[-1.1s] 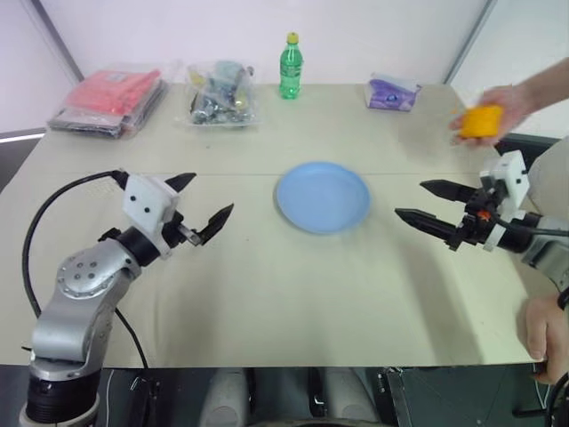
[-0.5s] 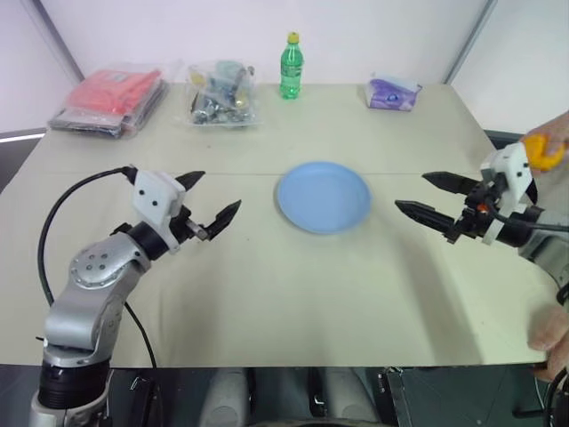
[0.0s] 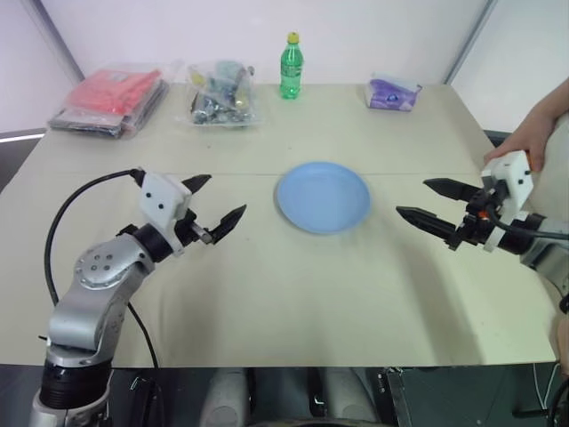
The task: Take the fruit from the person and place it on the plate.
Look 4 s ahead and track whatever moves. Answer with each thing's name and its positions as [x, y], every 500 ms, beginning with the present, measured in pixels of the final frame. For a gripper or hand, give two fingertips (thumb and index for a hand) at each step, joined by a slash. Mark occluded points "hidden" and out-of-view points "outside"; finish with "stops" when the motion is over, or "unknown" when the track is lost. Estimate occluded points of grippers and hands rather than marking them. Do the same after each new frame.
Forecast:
yellow-orange toy bell pepper: [517, 164] hidden hidden [261, 97] [259, 99] [257, 102] [257, 104] [295, 135] [318, 179]
left gripper: [212, 175]/[246, 205] [213, 154]/[250, 183] [212, 126]/[253, 154] [214, 101]/[258, 128] [229, 90]/[271, 117] [233, 87]/[274, 112] [238, 92]/[270, 110] [280, 125]/[302, 139] [308, 165]/[327, 182]
right gripper: [423, 181]/[396, 208] [414, 173]/[386, 200] [402, 163]/[373, 190] [392, 154]/[362, 181] [392, 153]/[361, 180] [390, 154]/[360, 180] [391, 155]/[360, 181] [403, 174]/[370, 199] [405, 196]/[370, 221]
hand on the left: [536, 170]/[485, 160] [447, 144]/[414, 138] [339, 110]/[328, 110] [250, 83]/[258, 87] [247, 87]/[254, 87] [246, 90]/[253, 89] [245, 89]/[254, 91] [353, 120]/[340, 118] [449, 161]/[420, 150]

